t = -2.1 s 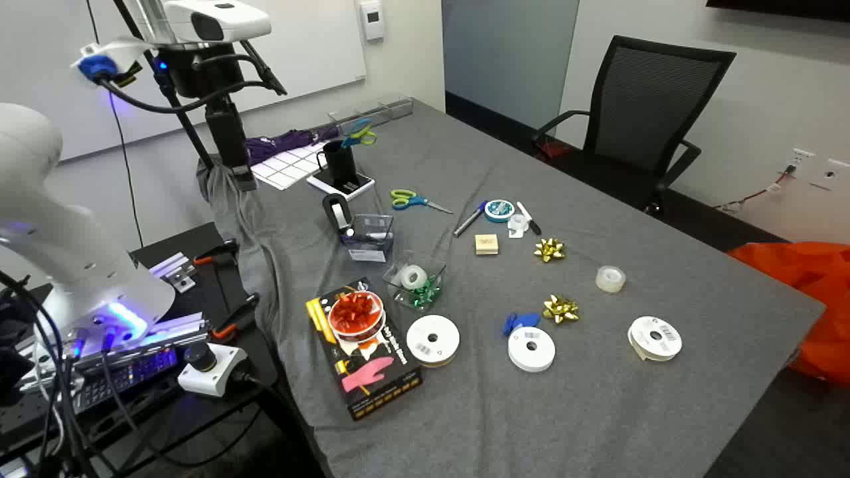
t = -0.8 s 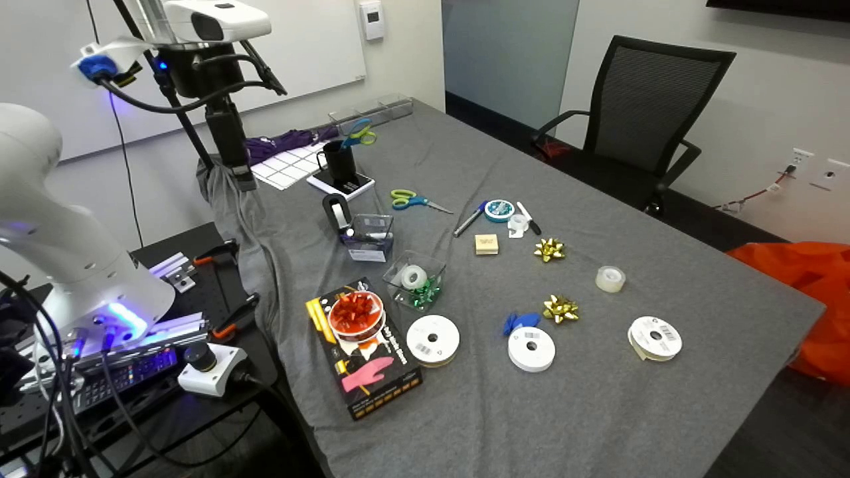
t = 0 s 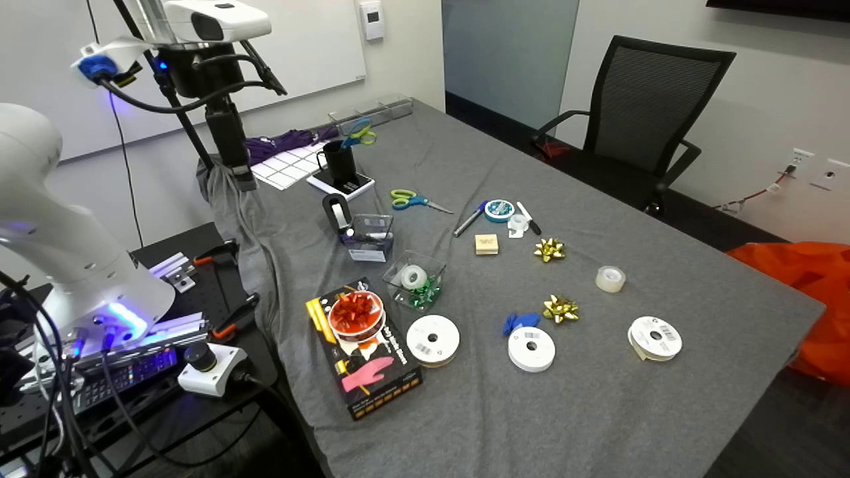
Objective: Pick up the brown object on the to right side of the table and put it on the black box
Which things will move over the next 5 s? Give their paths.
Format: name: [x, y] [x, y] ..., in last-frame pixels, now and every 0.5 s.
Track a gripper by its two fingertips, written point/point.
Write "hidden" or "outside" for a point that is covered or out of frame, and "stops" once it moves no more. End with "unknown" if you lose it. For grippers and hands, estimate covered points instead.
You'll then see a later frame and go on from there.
gripper: [250, 186]/[244, 163] [272, 186]/[263, 165] [333, 189]/[308, 167] [367, 191]/[334, 170] [367, 189]/[335, 168] [410, 189]/[387, 164] [453, 219]/[445, 190] [461, 229]/[462, 202] [475, 226]/[472, 201] [487, 242]/[484, 217] [503, 250]/[497, 226]

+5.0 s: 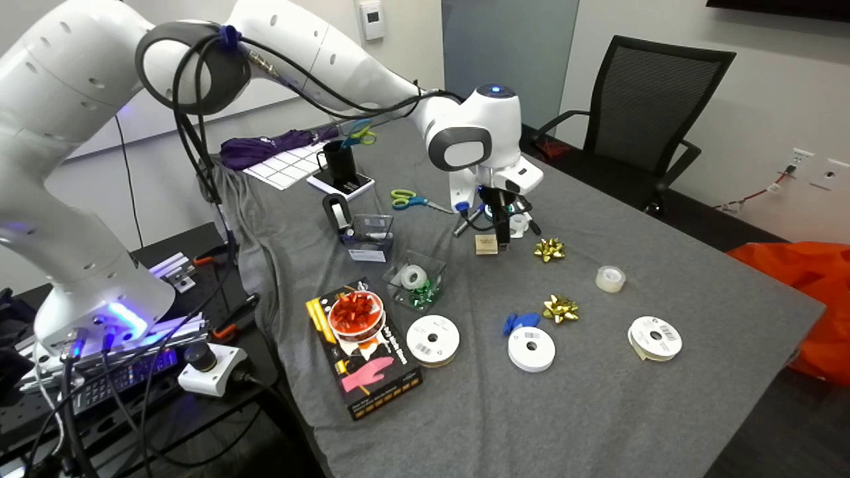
small tan wooden block: [486, 244] [486, 244] [486, 244] [485, 243] [476, 228] [467, 213] [445, 211] [409, 248] [390, 290] [380, 326] [370, 346]
gripper: [503, 250]/[497, 226] [505, 251]/[499, 228] [499, 253]/[493, 230] [490, 261]/[483, 241] [483, 257]/[479, 242] [477, 223]/[472, 208] [452, 221]/[443, 204] [415, 259]/[400, 239] [394, 315]/[375, 292] [389, 346]/[373, 323] [379, 363]/[366, 340]

